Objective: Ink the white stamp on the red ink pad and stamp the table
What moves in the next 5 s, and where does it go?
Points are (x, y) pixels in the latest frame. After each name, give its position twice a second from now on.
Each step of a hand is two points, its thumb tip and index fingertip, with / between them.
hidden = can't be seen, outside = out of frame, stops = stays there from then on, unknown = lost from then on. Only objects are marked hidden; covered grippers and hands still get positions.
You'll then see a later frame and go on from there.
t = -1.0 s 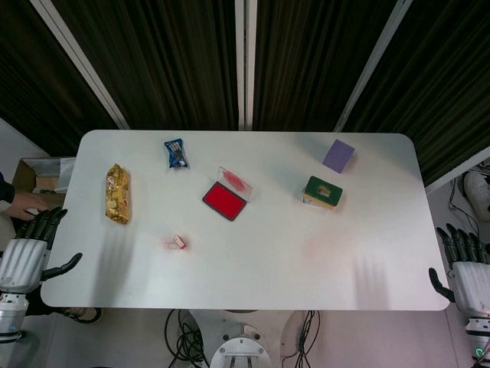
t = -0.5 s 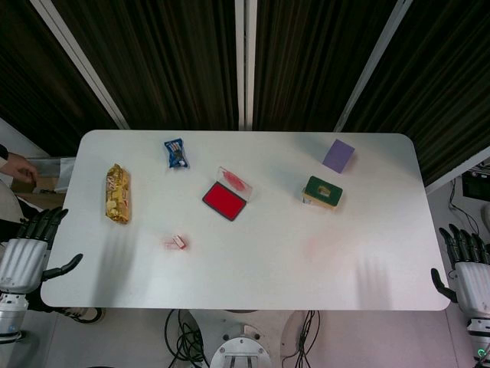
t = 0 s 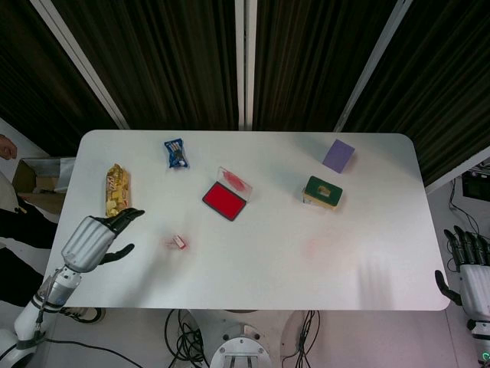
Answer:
small white stamp: (179, 242) (179, 242) (179, 242) (179, 242) (180, 242) (180, 242) (180, 241) (185, 234) (214, 214) (225, 202) (225, 200)
left robot hand: (132, 245)/(144, 212) (178, 251)/(197, 234) (175, 250)/(193, 234) (176, 249)/(191, 235) (180, 246)/(191, 236) (178, 245)/(188, 235) (178, 245)/(187, 235) (184, 238)/(188, 229) (214, 219)/(218, 210) (226, 207)/(229, 197) (226, 205)/(229, 195)
right robot hand: (437, 271)/(446, 230) (446, 276)/(456, 235) (444, 275)/(454, 233) (444, 274)/(452, 234) (443, 274)/(451, 234) (443, 274)/(450, 233) (443, 274)/(452, 234) (443, 274)/(450, 233) (444, 275)/(452, 234) stops
human hand: (9, 158)/(15, 156) (20, 212)/(31, 212) (13, 190)/(21, 188) (7, 172)/(14, 171) (26, 190)/(34, 190) (22, 241)/(33, 241) (23, 178)/(31, 177) (11, 157)/(18, 156) (12, 213)/(22, 212) (13, 201)/(21, 200) (22, 176)/(29, 176)

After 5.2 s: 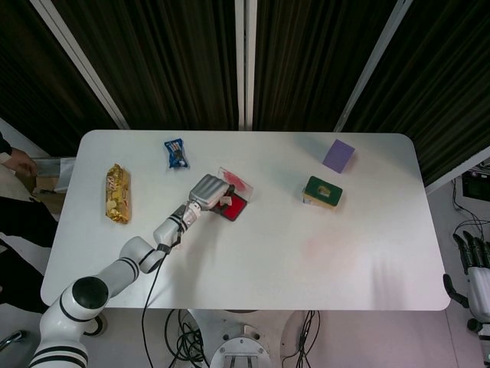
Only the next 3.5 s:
small white stamp: (226, 201) (221, 197) (196, 210) (166, 238) (166, 241) stops
left robot hand: (227, 205)/(230, 195) (222, 202)/(226, 192) (197, 215)/(200, 203) (167, 243)/(170, 233) (167, 247)/(170, 237) (167, 247)/(172, 238) (167, 248)/(176, 236) (157, 250)/(167, 232)
human hand: (28, 174)/(35, 175) (26, 209)/(34, 208) (12, 191)/(18, 190) (7, 172)/(13, 171) (13, 212)/(23, 210) (12, 207)/(31, 194) (11, 171)/(30, 156) (12, 181)/(23, 175)

